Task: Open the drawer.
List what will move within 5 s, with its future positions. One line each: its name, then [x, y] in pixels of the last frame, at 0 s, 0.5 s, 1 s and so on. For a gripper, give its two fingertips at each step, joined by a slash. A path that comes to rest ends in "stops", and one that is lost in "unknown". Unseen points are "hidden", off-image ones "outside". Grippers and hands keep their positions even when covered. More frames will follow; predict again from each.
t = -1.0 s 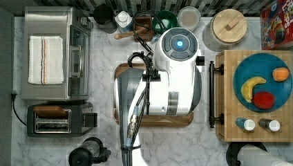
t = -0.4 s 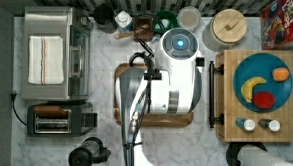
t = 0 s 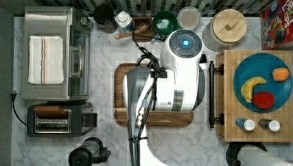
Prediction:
wooden drawer with black handle: [252, 95] [252, 95] [252, 95] [252, 95] [252, 95] [252, 95] [252, 95] [252, 95] [252, 95] [247, 95] [240, 95]
robot gripper: [165, 63]/[183, 61] [177, 73]/[195, 67] [193, 87]/[210, 79] [198, 95]/[214, 87] [203, 103]/[218, 94] [204, 108]/[220, 99] [202, 110]/[218, 101] [203, 111]/[218, 103] [205, 111]/[218, 104] [201, 110]/[212, 104] [194, 108]/[203, 103]

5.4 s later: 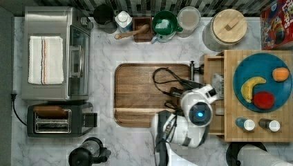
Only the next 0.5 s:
wooden drawer with black handle: [234, 95] [210, 95]
robot gripper: [189, 106]/[195, 103] [165, 102]/[171, 99]

